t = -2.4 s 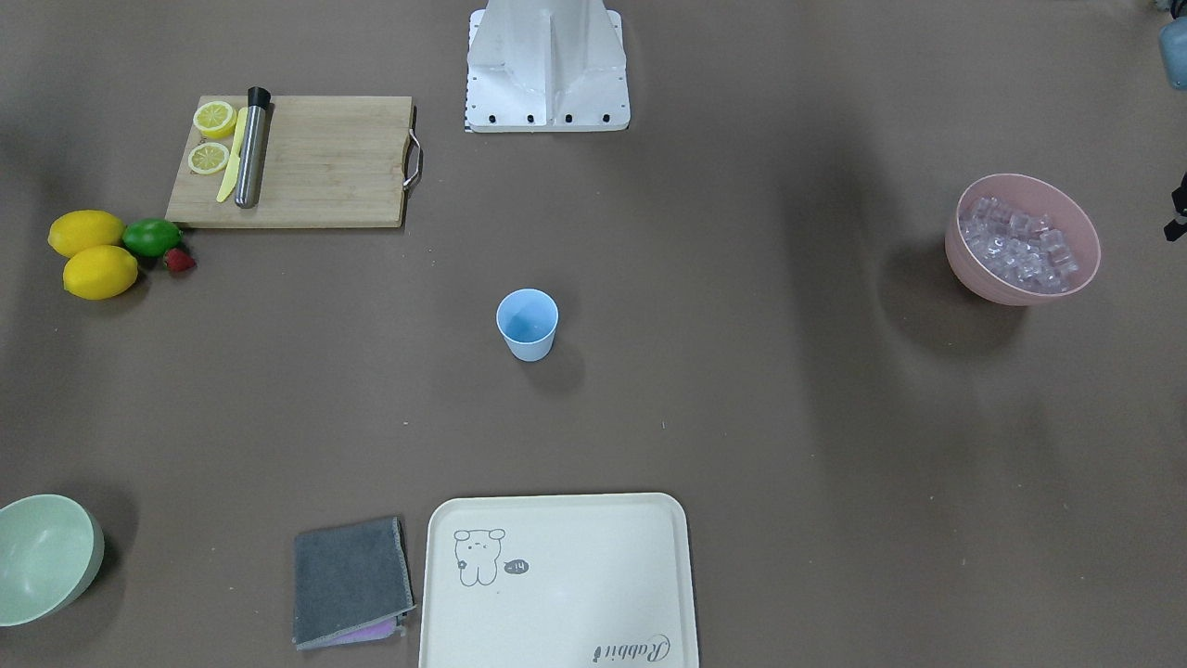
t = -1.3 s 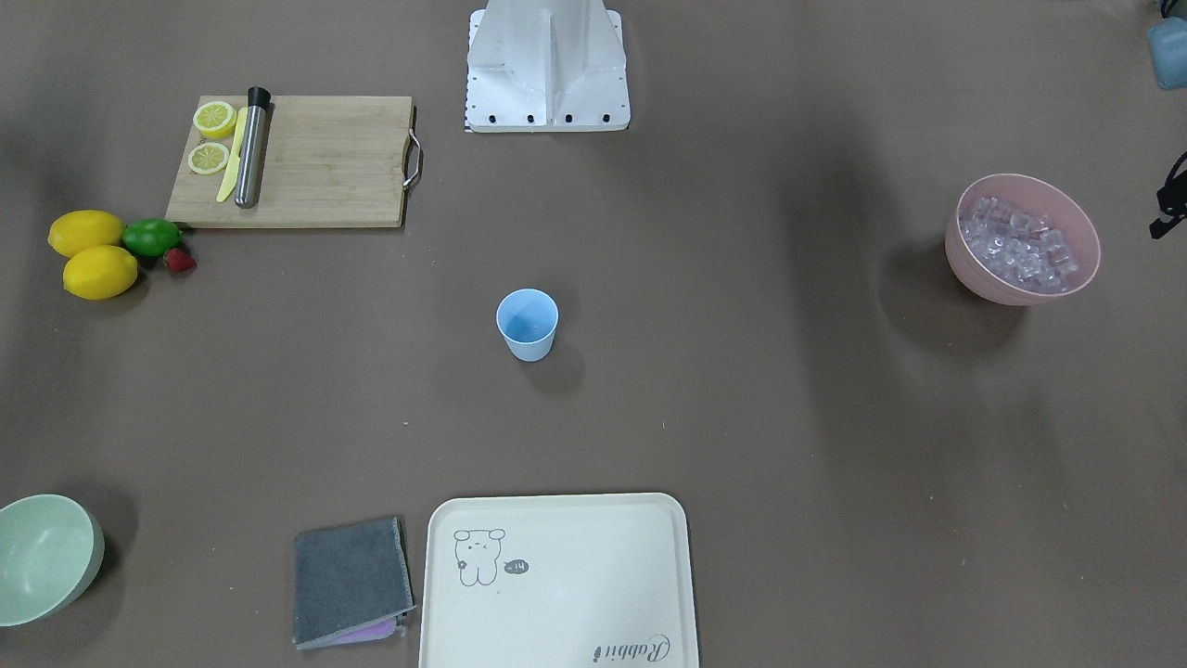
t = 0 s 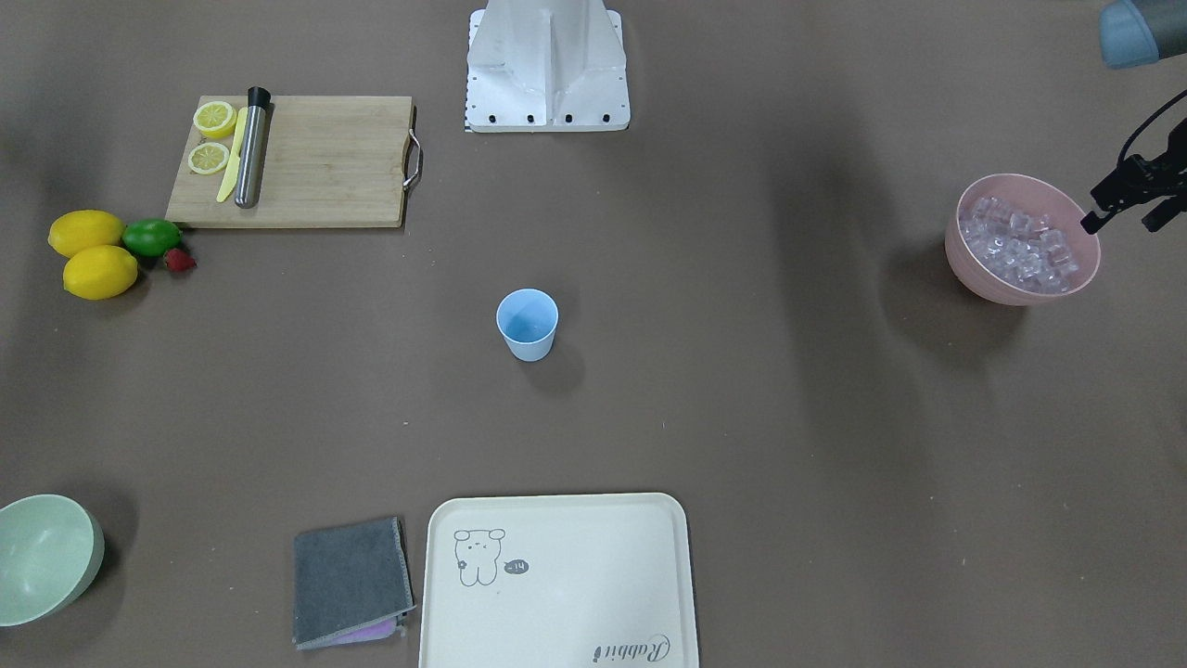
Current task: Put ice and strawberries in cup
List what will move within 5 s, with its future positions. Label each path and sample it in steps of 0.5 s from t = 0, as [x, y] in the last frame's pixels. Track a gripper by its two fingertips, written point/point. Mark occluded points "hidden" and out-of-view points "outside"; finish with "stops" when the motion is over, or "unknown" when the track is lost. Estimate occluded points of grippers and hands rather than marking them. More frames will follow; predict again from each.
clear ice cube: [1053, 241] [1053, 241] [1053, 241] [1053, 241] [1053, 241] [1053, 241] [1053, 241] [1054, 240] [1055, 238] [1052, 234] [1024, 219]
robot's left gripper: [1147, 228]/[1089, 229] [1140, 219]/[1102, 236] [1152, 210]/[1130, 238] [1140, 209]/[1135, 245] [1115, 211]/[1123, 252] [1088, 207]/[1101, 250] [1066, 211]/[1079, 256] [1050, 212]/[1060, 255] [1055, 214]/[1062, 254] [1054, 224]/[1059, 252] [1041, 223]/[1043, 237]

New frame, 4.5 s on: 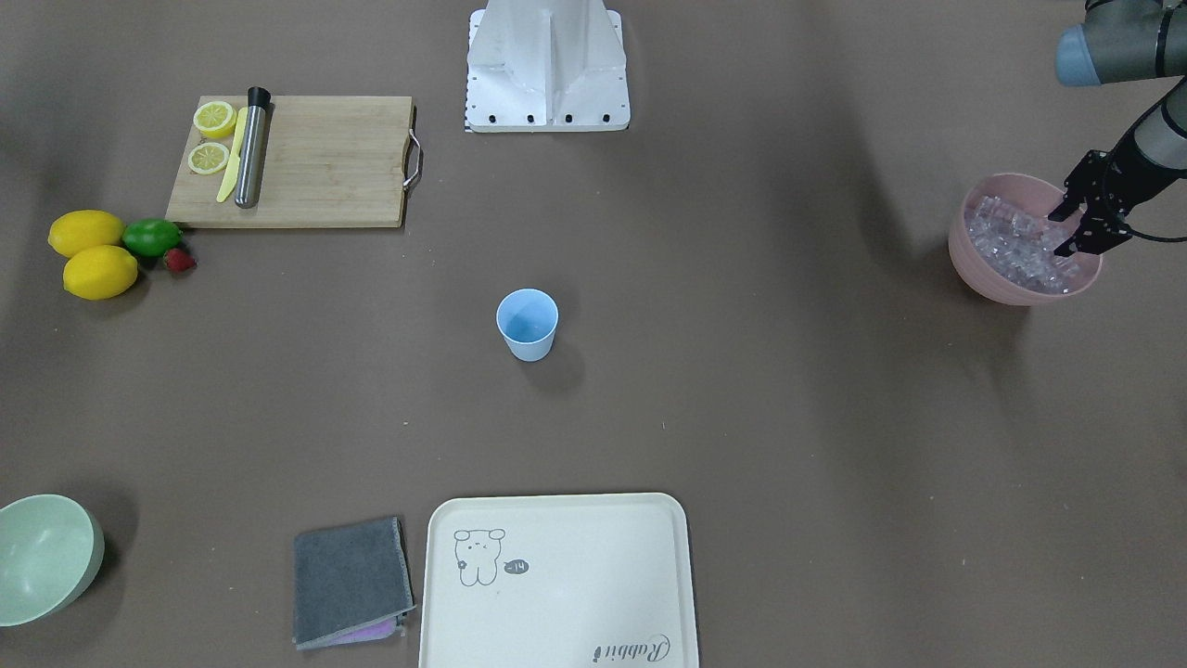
clear ice cube: [1055, 236] [1027, 221] [998, 206] [966, 192] [828, 215] [691, 238] [598, 263] [535, 289] [535, 318] [536, 330] [536, 330]
robot's left gripper: [1055, 222]/[1060, 253] [1043, 225]/[1045, 239] [1037, 201]/[1039, 215] [972, 192]/[971, 205] [818, 195]/[806, 202] [689, 245]/[671, 247] [578, 270]/[558, 270] [543, 298]/[524, 297] [561, 300]/[510, 298] [703, 313]/[633, 300] [931, 298]/[859, 278]

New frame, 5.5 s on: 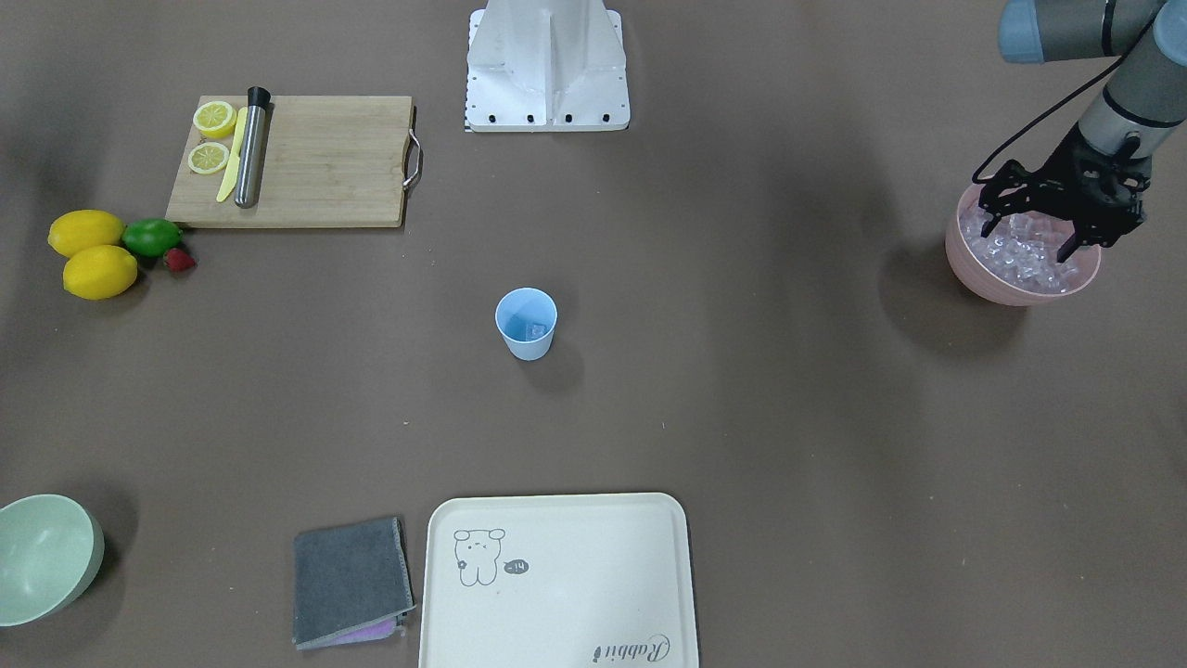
clear ice cube: [1020, 225] [1020, 225] [1020, 225] [1020, 225] [1020, 225] [1020, 225] [1020, 225] [1020, 225] [1019, 224] [1019, 225] [1024, 251]
robot's left gripper: [1056, 258]/[986, 235] [1077, 249]/[1013, 227] [1064, 248]/[1017, 235] [1058, 243]/[1019, 234] [1042, 238]/[1005, 229] [1042, 232]/[1004, 223] [1039, 227]/[1004, 220] [1037, 227]/[1005, 221] [1031, 227]/[1010, 223] [1022, 223]/[1006, 219] [1030, 241]/[1013, 237]

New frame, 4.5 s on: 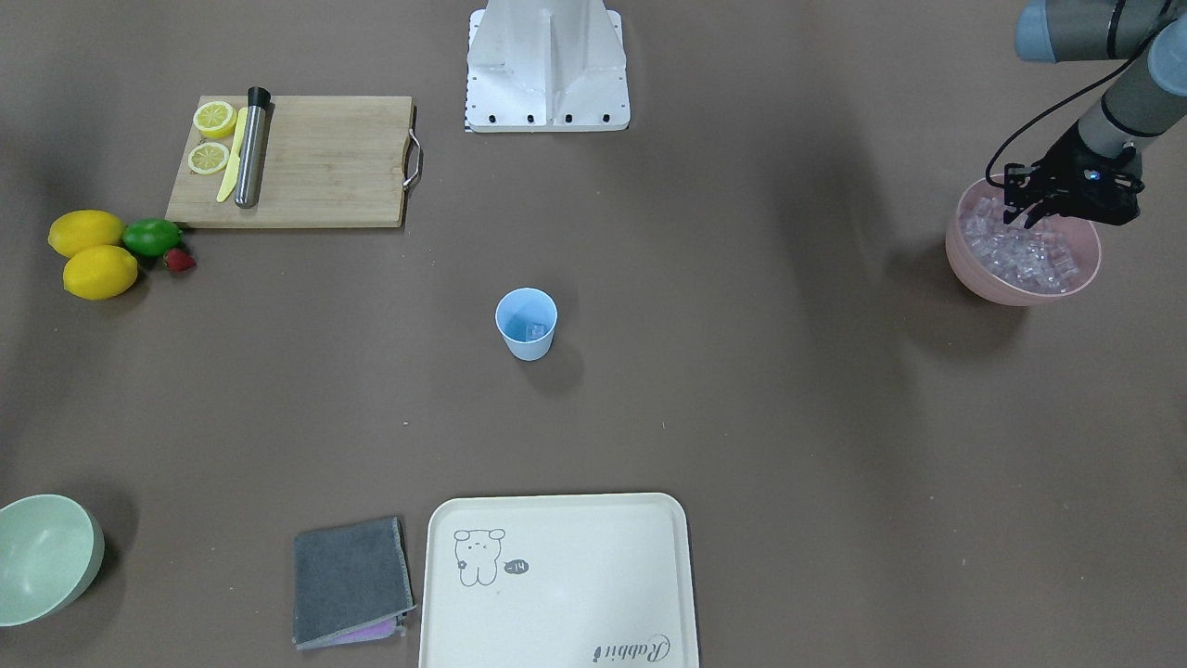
clear ice cube: [1018, 223] [1024, 249] [924, 268] [773, 282] hidden hidden [521, 323] stops
robot's left gripper: [1024, 224]/[1008, 220] [1028, 236]/[1011, 232] [994, 282]/[973, 278] [782, 284]/[761, 282] [617, 304]/[598, 303] [549, 305]/[531, 304] [557, 297]/[513, 294] [698, 327]/[626, 317] [879, 335]/[806, 326] [1012, 290]/[935, 273] [1076, 244]/[1007, 234]
robot's right gripper: outside outside outside outside [2, 277]/outside [1, 278]/outside [1, 278]/outside [3, 274]/outside [38, 261]/outside [56, 250]/outside [53, 244]/outside

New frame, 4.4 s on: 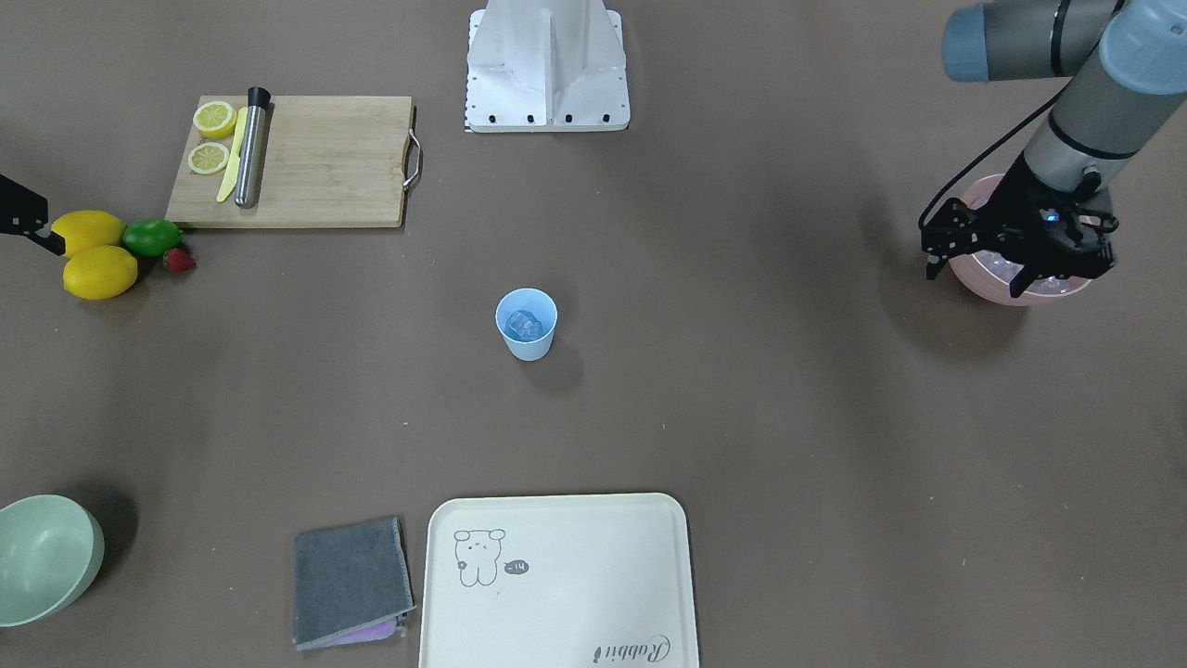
robot's left gripper: [1005, 295]/[929, 279] [1069, 249]/[999, 237] [1108, 211]/[1062, 224] [1098, 226]/[1075, 248] [1064, 235]/[1047, 262] [1048, 237]/[1036, 267] [1035, 237]/[1024, 264] [1031, 233]/[1022, 255] stops
robot's right gripper: [56, 250]/outside [53, 245]/outside [50, 236]/outside [48, 225]/outside [46, 215]/outside [43, 209]/outside [41, 203]/outside [37, 198]/outside [31, 196]/outside [27, 189]/outside [23, 182]/outside

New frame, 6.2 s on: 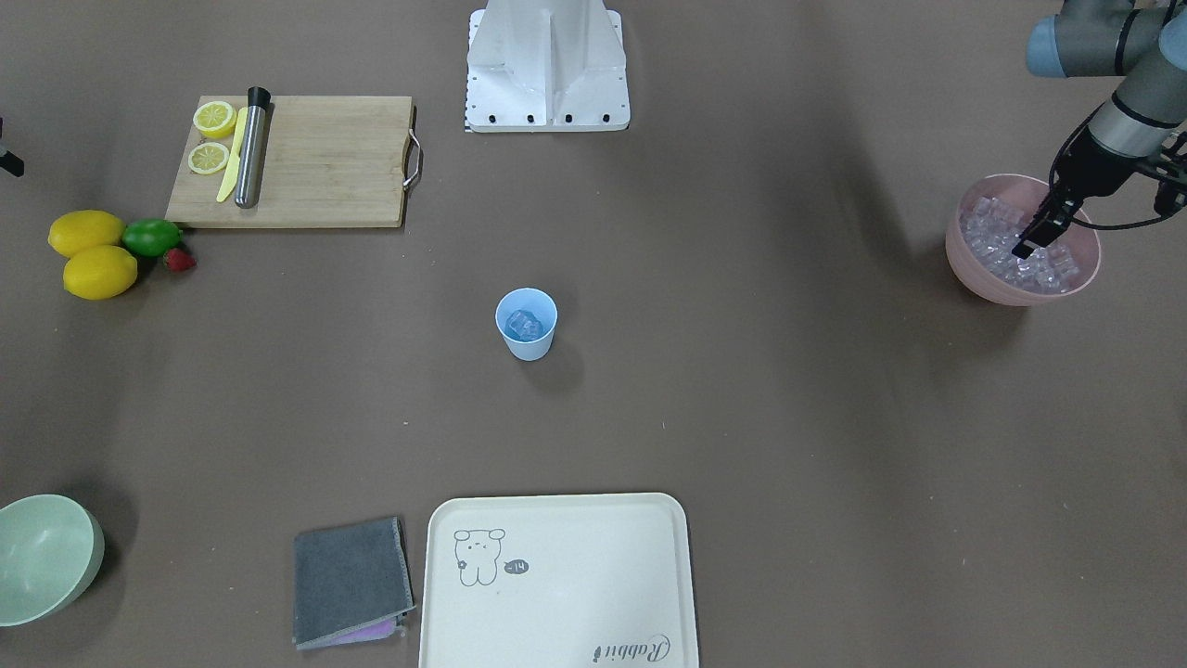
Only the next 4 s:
clear ice cube: [1026, 260] [1028, 247] [1030, 234] [1003, 231] [909, 252] [816, 274] [722, 284] [629, 288] [535, 291]
robot's left gripper: [1025, 243]/[1018, 257] [1014, 235]/[1010, 244] [1024, 217]/[1019, 224] [1030, 211]/[1026, 218] [993, 224]/[987, 232] [859, 263]/[848, 270] [687, 270]/[671, 277] [559, 270]/[543, 276] [532, 278]/[516, 283]

